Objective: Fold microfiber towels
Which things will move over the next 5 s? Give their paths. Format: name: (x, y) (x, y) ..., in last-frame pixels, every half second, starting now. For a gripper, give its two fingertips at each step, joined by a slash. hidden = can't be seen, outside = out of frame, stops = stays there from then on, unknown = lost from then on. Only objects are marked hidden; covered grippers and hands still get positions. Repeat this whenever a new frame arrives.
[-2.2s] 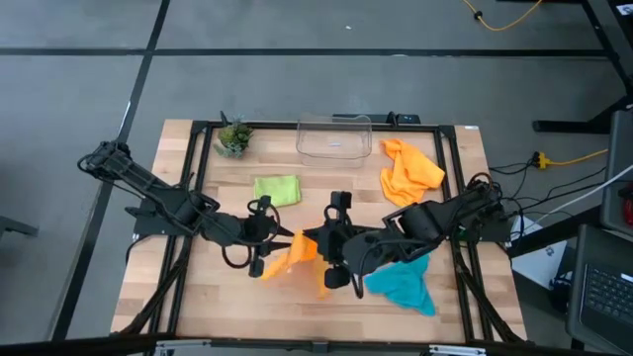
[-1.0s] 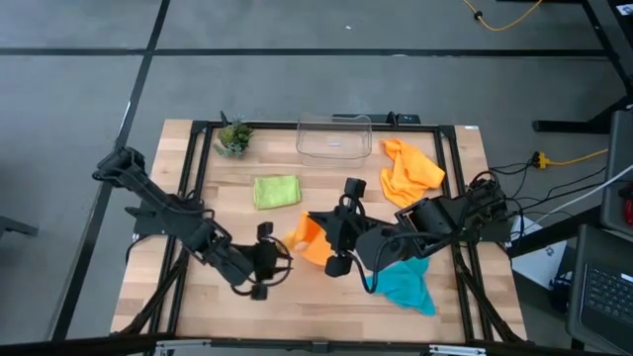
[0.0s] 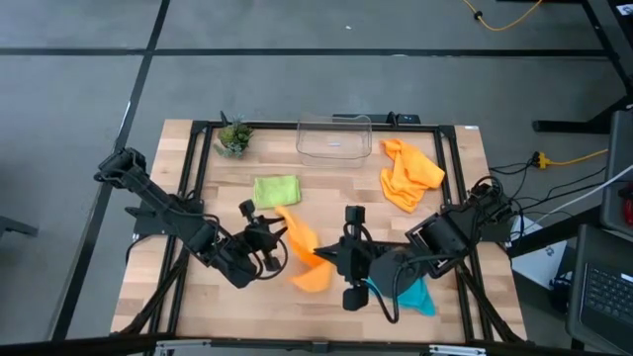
orange microfiber towel: (308, 253) (319, 271) (329, 287) (329, 290) (326, 288) (324, 284) (323, 283) (322, 282) (323, 282) (321, 279) (309, 252)
robot's left gripper: (287, 218)/(290, 224) (291, 218)/(293, 225) (303, 248)/(303, 255) (316, 254)/(314, 269) (317, 261)/(313, 278) (309, 260)/(307, 274) (299, 269)/(298, 282) (297, 271)/(296, 283) (302, 264)/(302, 277) (299, 274)/(299, 274) (264, 225)/(264, 225)
robot's right gripper: (316, 253)/(316, 252) (314, 263)/(314, 263) (324, 272)/(324, 272) (327, 280)/(327, 280) (321, 265)/(321, 265) (317, 262)/(317, 262) (319, 258)/(319, 258) (321, 260)/(321, 260) (321, 260)/(321, 260) (322, 260)/(322, 260) (329, 241)/(329, 241)

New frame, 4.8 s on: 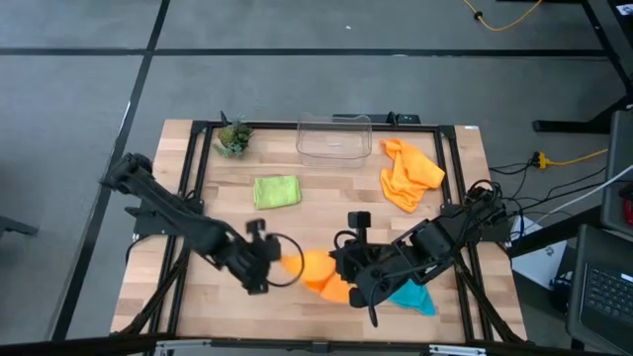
orange microfiber towel: (318, 274) (294, 219) (297, 224) (297, 261) (304, 256) (307, 245) (307, 251) stops
robot's left gripper: (277, 255)/(277, 255) (254, 194)/(254, 194) (249, 218)/(249, 218) (237, 244)/(237, 244) (252, 215)/(252, 215) (263, 216)/(263, 216) (270, 247)/(270, 247) (265, 269)/(265, 269) (262, 273)/(263, 279) (265, 276)/(267, 285) (266, 274)/(268, 283)
robot's right gripper: (331, 254)/(331, 254) (335, 198)/(335, 198) (335, 212)/(335, 212) (344, 240)/(344, 240) (337, 197)/(337, 197) (339, 193)/(339, 192) (339, 235)/(339, 235) (344, 256)/(344, 255) (345, 276)/(347, 266) (342, 269)/(345, 259) (337, 264)/(341, 254)

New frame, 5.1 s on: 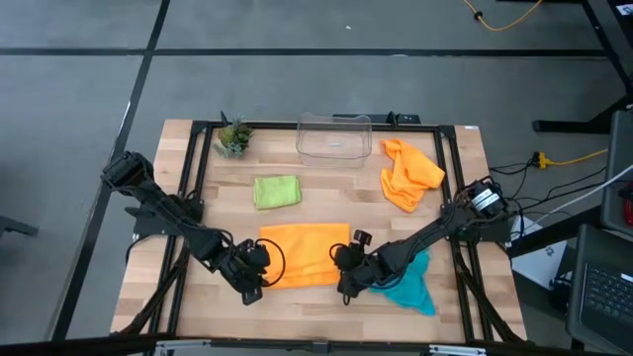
orange microfiber towel: (307, 255) (307, 256) (310, 258) (312, 259) (312, 259) (312, 259) (312, 259) (304, 261) (306, 277) stops
robot's left gripper: (266, 274)/(268, 283) (266, 274)/(268, 283) (266, 274)/(268, 283) (266, 274)/(268, 283) (272, 271)/(274, 279) (272, 269)/(274, 278) (267, 279)/(268, 288) (262, 288)/(262, 297) stops
robot's right gripper: (338, 264)/(341, 253) (338, 266)/(339, 264) (350, 283)/(351, 280) (360, 312)/(359, 301) (344, 285)/(345, 277) (336, 264)/(339, 257) (295, 260)/(297, 253) (269, 279)/(270, 271) (284, 309)/(282, 302) (329, 277)/(328, 269) (360, 258)/(364, 252)

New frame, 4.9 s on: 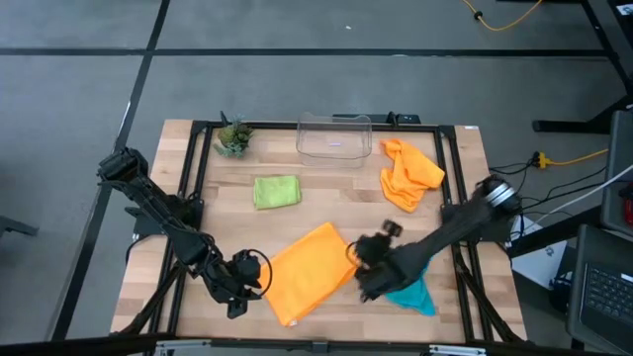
orange microfiber towel: (308, 273) (308, 273) (305, 260) (303, 246) (303, 241) (306, 248) (315, 257) (327, 265) (327, 265) (321, 261) (285, 260)
robot's right gripper: (364, 247)/(368, 240) (323, 265)/(325, 258) (323, 257)/(325, 250) (314, 230)/(314, 223) (299, 246)/(301, 239) (280, 268)/(281, 261) (314, 300)/(313, 293) (329, 281)/(328, 272) (320, 268)/(321, 260) (314, 255)/(317, 248) (278, 254)/(281, 247)

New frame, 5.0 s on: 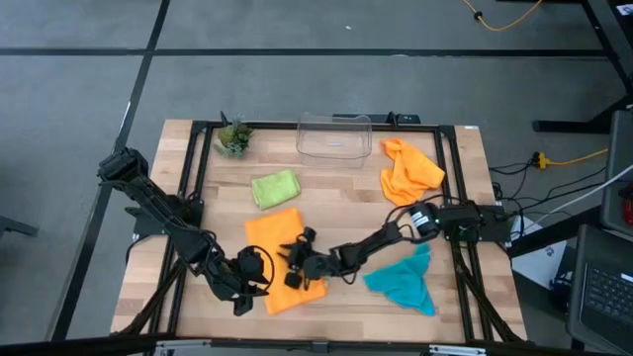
robot's left gripper: (268, 284)/(269, 294) (267, 286)/(267, 295) (266, 298)/(264, 309) (266, 256)/(264, 267) (265, 230)/(263, 241) (267, 284)/(265, 295) (270, 299)/(268, 316) (275, 307)/(272, 325) (272, 304)/(270, 321) (270, 300)/(268, 313) (268, 301)/(268, 302)
robot's right gripper: (278, 254)/(281, 247) (279, 257)/(280, 249) (324, 289)/(322, 281) (356, 238)/(357, 230) (367, 215)/(369, 207) (335, 248)/(335, 239) (316, 281)/(314, 263) (317, 302)/(312, 286) (320, 301)/(316, 285) (322, 296)/(319, 285) (320, 289)/(320, 287)

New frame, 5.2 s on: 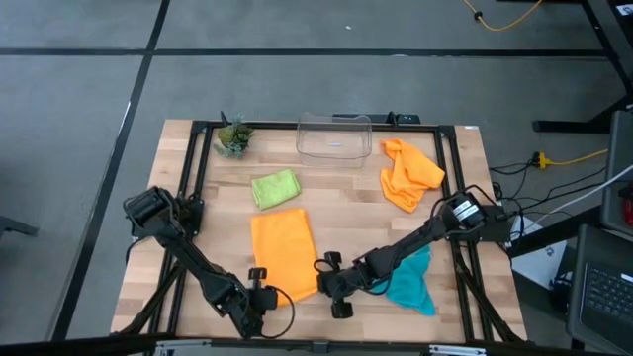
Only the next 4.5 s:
orange microfiber towel: (285, 259) (289, 279) (291, 266) (292, 261) (292, 258) (290, 257) (288, 254) (288, 254) (288, 257) (287, 277)
robot's left gripper: (268, 305)/(268, 305) (268, 322)/(268, 322) (265, 283)/(265, 283) (263, 257)/(263, 257) (264, 250)/(264, 253) (258, 236)/(259, 245) (247, 251)/(247, 261) (239, 259)/(241, 271) stops
robot's right gripper: (322, 291)/(322, 290) (322, 310)/(322, 309) (313, 263)/(313, 263) (310, 239)/(310, 239) (309, 236)/(309, 235) (307, 240)/(309, 231) (309, 250)/(312, 234) (281, 256)/(286, 242) (275, 249)/(283, 237) (282, 285)/(277, 272)

